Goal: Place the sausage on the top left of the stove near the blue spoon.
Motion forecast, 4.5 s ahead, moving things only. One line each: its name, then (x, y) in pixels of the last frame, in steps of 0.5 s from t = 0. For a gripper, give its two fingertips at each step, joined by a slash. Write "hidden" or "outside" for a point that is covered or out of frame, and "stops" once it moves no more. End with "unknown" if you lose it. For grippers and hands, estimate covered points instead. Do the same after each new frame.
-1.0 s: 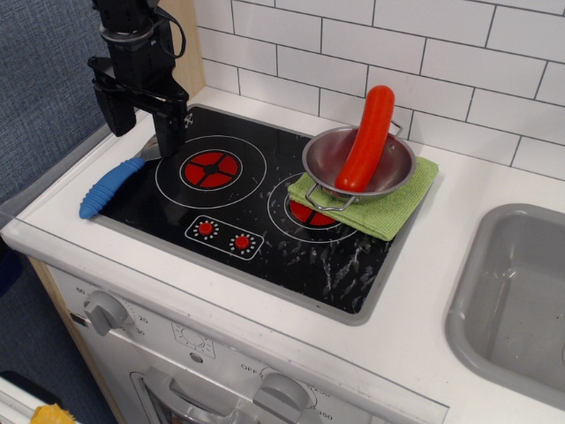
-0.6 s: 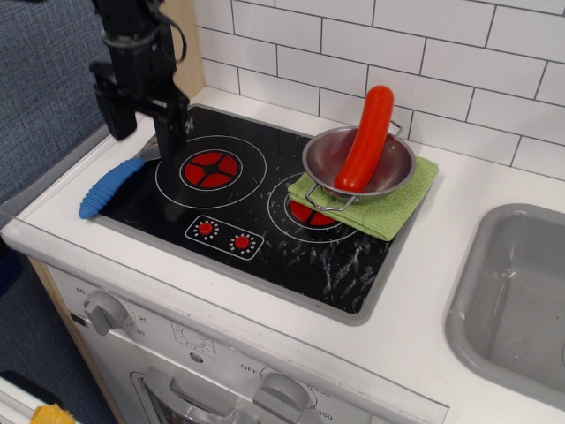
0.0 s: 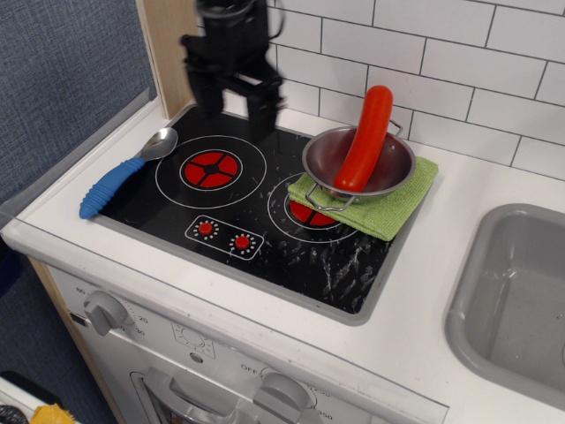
red sausage: (369, 140) (369, 140) (367, 140) (340, 89) (313, 38) (247, 65) (198, 95) (205, 116) stops
blue-handled spoon: (126, 171) (126, 171) (126, 171) (126, 171) (126, 171) (126, 171) (126, 171) (132, 173) (163, 176) (163, 176)
black robot gripper: (210, 116)/(260, 137) (304, 134)/(362, 153) (318, 166)/(374, 184) (301, 120)/(346, 134) (283, 74)/(317, 84) (219, 100)/(249, 110) (172, 127)/(201, 137) (171, 130)/(208, 144) (168, 125)/(214, 144) (171, 102)/(216, 120)

